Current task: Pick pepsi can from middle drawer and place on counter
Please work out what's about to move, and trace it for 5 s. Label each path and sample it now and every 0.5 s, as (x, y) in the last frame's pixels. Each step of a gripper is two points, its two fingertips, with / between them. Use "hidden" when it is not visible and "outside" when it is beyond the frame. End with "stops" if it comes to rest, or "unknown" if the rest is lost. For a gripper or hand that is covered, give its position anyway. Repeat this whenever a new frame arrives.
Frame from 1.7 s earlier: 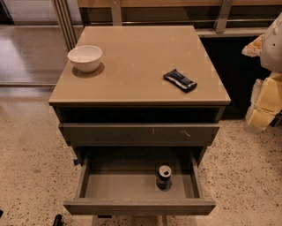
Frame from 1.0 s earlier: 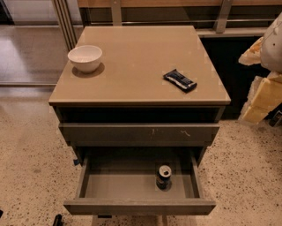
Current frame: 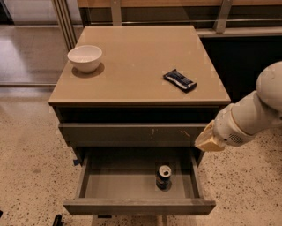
robot gripper: (197, 146)/(197, 142) (195, 144)/(195, 140) (191, 152)/(192, 147) (186, 162)/(187, 158) (181, 167)/(182, 163) (182, 168)/(183, 164) (180, 177)/(183, 161) (175, 189)/(183, 154) (170, 190)/(179, 155) (164, 189)/(174, 158) (160, 189)/(171, 159)

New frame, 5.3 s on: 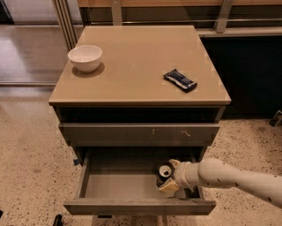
blue pepsi can: (164, 177) (164, 178) (164, 178) (164, 179) (164, 179) (161, 171) (157, 151) (158, 142) (163, 115) (163, 88) (163, 79)
robot gripper: (159, 190)/(170, 161) (159, 186)/(167, 163) (158, 183)/(165, 166) (158, 184)/(165, 166) (158, 184)/(165, 166) (155, 176)/(161, 158) (149, 155)/(155, 137) (150, 146)/(156, 128) (155, 120)/(161, 101) (153, 92)/(159, 74) (153, 83)/(159, 65)

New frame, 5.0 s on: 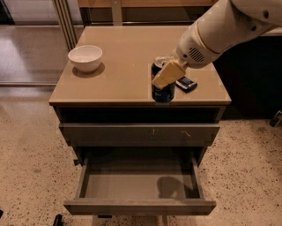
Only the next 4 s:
blue pepsi can: (163, 79) (158, 75) (153, 71) (150, 71) (146, 74) stops
robot gripper: (153, 83)/(159, 65) (148, 79)/(154, 62) (144, 73)/(150, 58) (140, 73)/(146, 59) (137, 75)/(142, 62) (136, 75)/(142, 62) (136, 75)/(141, 62) (135, 77)/(142, 61) (134, 82)/(144, 59)

